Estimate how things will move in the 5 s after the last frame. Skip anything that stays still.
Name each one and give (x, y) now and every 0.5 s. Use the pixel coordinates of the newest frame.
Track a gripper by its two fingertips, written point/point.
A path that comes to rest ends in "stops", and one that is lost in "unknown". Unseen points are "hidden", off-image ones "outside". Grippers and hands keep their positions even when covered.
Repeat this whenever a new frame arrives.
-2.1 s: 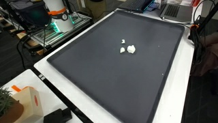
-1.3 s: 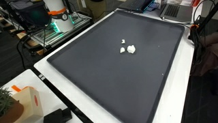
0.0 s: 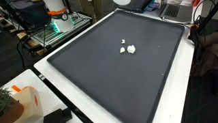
white plastic scraper with markers: (122, 0) (122, 1) (122, 6) (124, 13) (127, 19) (128, 26) (129, 33) (130, 39) (127, 41) (127, 42) (129, 42)
gripper: outside outside (120, 7)/(121, 6) (123, 7)/(123, 7) (126, 20)/(126, 20) (128, 32)/(128, 31) (129, 33)/(129, 33) (129, 39)/(130, 39) (127, 41)/(128, 40) (127, 42)/(127, 42) (129, 42)/(129, 42)

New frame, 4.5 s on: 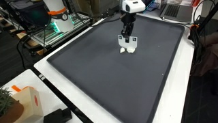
white plastic scraper with markers: (127, 42) (129, 42) (130, 42) (131, 42) (129, 42) (126, 41) (124, 41) (123, 42) (126, 40) (129, 28) (125, 16)
large white dough lump: (131, 49) (131, 49) (131, 49) (131, 49) (127, 48) (123, 48) (120, 47) stops
medium white dough lump: (122, 50) (122, 50) (122, 50) (122, 50) (120, 50) (118, 50) (117, 49) stops
gripper: (127, 42)/(128, 42) (129, 42)/(129, 42) (130, 43)/(130, 42) (131, 43)/(132, 42) (137, 44)/(138, 44) (132, 45)/(133, 44) (125, 43)/(125, 43) (124, 44)/(124, 44) (126, 45)/(126, 44) (131, 28)/(131, 28) (128, 20)/(128, 19)

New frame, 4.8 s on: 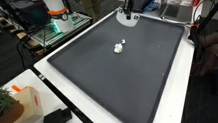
white plastic scraper with markers: (127, 18) (120, 13) (114, 8) (108, 1) hidden hidden hidden hidden hidden hidden hidden
gripper: (128, 19)/(128, 19) (118, 20)/(118, 20) (115, 18)/(115, 18) outside outside outside (101, 15)/(108, 7) (115, 22)/(122, 15) (109, 35)/(117, 28) (108, 39)/(118, 31) (112, 40)/(121, 32)

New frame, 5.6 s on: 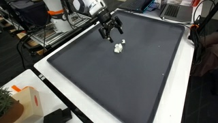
gripper: (114, 42)/(122, 34) (117, 39)/(124, 31) (119, 38)/(126, 30) (122, 40)/(129, 33) (122, 41)/(129, 34) (122, 42)/(130, 34) (122, 42)/(129, 35) (123, 45)/(131, 37) (125, 42)/(133, 35) (125, 39)/(133, 33) (126, 39)/(134, 33)

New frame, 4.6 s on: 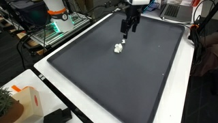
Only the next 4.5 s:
gripper: (126, 38)/(133, 32) (125, 39)/(133, 33) (124, 41)/(133, 35) (122, 43)/(131, 36) (122, 48)/(131, 41) (123, 51)/(132, 45) (122, 53)/(131, 47) (122, 54)/(131, 49) (122, 54)/(131, 49) (123, 51)/(132, 46)

